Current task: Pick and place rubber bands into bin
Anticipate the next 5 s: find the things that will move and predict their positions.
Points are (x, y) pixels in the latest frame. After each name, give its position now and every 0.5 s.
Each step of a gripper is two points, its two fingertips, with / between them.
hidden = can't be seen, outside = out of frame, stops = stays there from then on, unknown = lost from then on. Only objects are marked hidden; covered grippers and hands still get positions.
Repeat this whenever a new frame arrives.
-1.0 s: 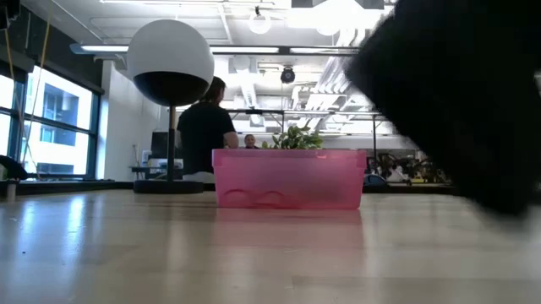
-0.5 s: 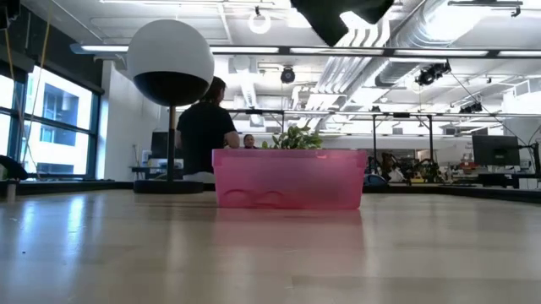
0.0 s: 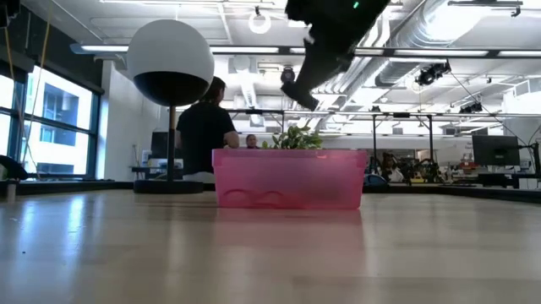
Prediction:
robot's left gripper: outside outside outside outside outside outside (160, 9)/(155, 7) (131, 16)/(126, 14) (130, 16)/(124, 14) (125, 16)/(118, 14) (123, 26)/(114, 25)
robot's right gripper: (295, 93)/(295, 93) (291, 112)/(291, 112) (283, 139)/(285, 140) (290, 47)/(292, 56) outside outside outside (415, 19)/(405, 35) (436, 14)/(424, 31) (436, 38)/(425, 53) (432, 64)/(423, 77)

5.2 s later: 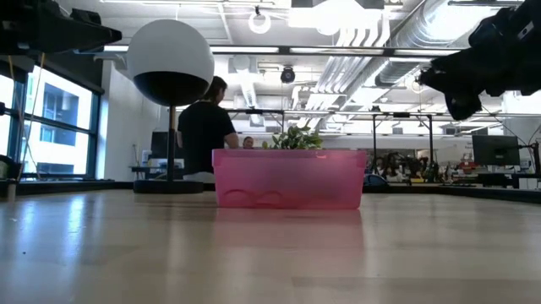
robot's left gripper: (122, 27)/(113, 26) (122, 29)/(113, 28) (131, 13)/(124, 13) (126, 6)/(119, 7) (127, 39)/(117, 39) (124, 55)/(112, 57) stops

